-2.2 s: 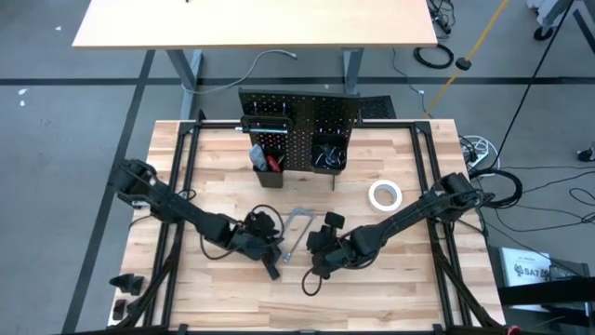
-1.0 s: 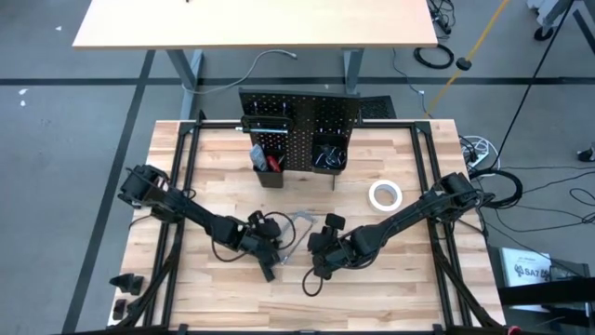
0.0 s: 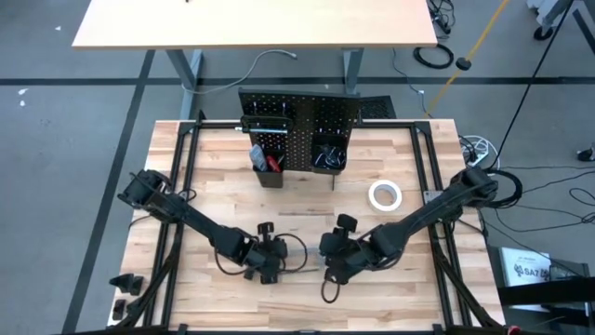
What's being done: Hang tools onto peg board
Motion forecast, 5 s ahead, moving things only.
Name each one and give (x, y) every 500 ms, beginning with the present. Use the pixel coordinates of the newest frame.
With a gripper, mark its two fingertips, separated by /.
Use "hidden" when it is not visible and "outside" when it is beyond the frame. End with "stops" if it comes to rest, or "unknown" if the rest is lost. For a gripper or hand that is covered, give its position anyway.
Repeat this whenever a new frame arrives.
grey hacksaw: (288, 264) (288, 249) (288, 233) (284, 208) (276, 176) (269, 144) (265, 132) (258, 140) (260, 135) (264, 132) (267, 130)
robot's left gripper: (283, 252)/(283, 253) (287, 245)/(287, 246) (282, 227)/(282, 228) (267, 196)/(267, 197) (248, 146)/(249, 148) (257, 125)/(257, 127) (249, 118)/(249, 119) (249, 133)/(250, 134) (254, 122)/(254, 123) (264, 121)/(265, 122) (264, 117)/(265, 118)
robot's right gripper: (320, 253)/(323, 241) (327, 252)/(331, 239) (331, 254)/(335, 241) (333, 254)/(336, 241) (334, 251)/(337, 238) (335, 249)/(338, 236) (342, 243)/(345, 230) (344, 220)/(349, 209) stops

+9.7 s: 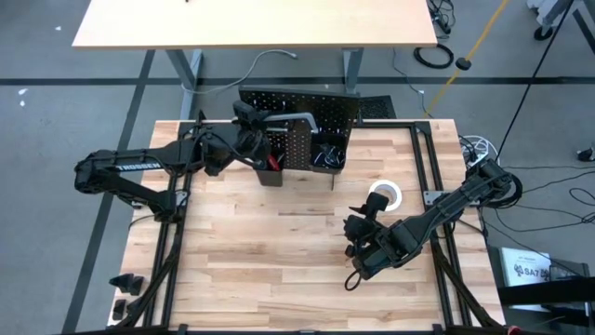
white tape roll: (385, 195) (385, 195) (385, 195) (385, 195) (385, 195) (385, 195) (385, 195) (385, 195) (385, 195) (384, 197) (377, 207)
robot's left gripper: (269, 111)/(270, 118) (268, 112)/(268, 119) (268, 113)/(269, 120) (269, 116)/(270, 123) (271, 124)/(271, 131) (236, 106)/(242, 115) (233, 140)/(238, 148) (254, 191)/(257, 200) (263, 211)/(265, 219) (267, 218)/(269, 226) (268, 217)/(270, 225)
robot's right gripper: (345, 219)/(350, 207) (344, 219)/(349, 208) (344, 219)/(349, 208) (345, 220)/(349, 209) (345, 220)/(349, 209) (345, 221)/(350, 209) (347, 227)/(351, 216) (355, 237)/(360, 226) (386, 225)/(395, 218) (391, 214)/(401, 210) (390, 202)/(400, 201)

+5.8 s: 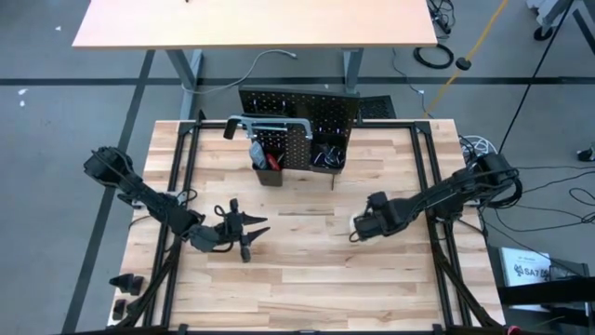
white tape roll: (366, 223) (359, 225) (347, 226) (334, 226) (323, 225) (314, 222) (312, 211) (319, 191) (322, 178) (323, 171) (326, 165)
robot's right gripper: (371, 218)/(381, 216) (365, 218)/(374, 214) (354, 220)/(358, 219) (345, 214)/(348, 212) (329, 213)/(332, 211) (325, 214)/(329, 211) (322, 201)/(325, 199) (330, 179)/(334, 178) (334, 171)/(339, 169) (334, 163)/(338, 162) (338, 157)/(342, 157)

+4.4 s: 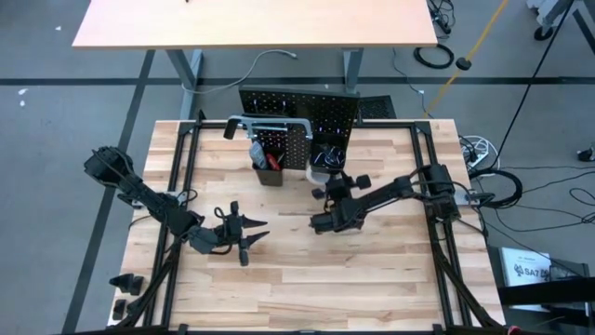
white tape roll: (323, 172) (326, 166) (326, 165) (326, 166) (326, 166) (326, 170) (328, 179) (329, 181) (329, 181) (328, 182) (327, 185)
robot's right gripper: (334, 165)/(338, 164) (337, 158)/(341, 157) (336, 159)/(344, 157) (334, 161)/(345, 158) (333, 162)/(345, 158) (334, 161)/(337, 160) (330, 184)/(330, 184) (335, 203)/(335, 203) (331, 196)/(338, 189) (334, 184)/(342, 177) (332, 176)/(339, 169)

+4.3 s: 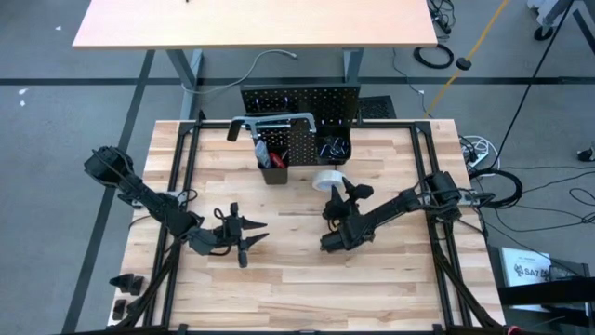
white tape roll: (329, 181) (328, 184) (326, 187) (313, 183) (318, 172) (323, 163) stops
robot's right gripper: (334, 185)/(343, 177) (331, 181)/(339, 174) (335, 173)/(337, 171) (321, 174)/(324, 172) (331, 159)/(334, 158) (335, 154)/(339, 152) (335, 151)/(339, 150) (331, 152)/(343, 148) stops

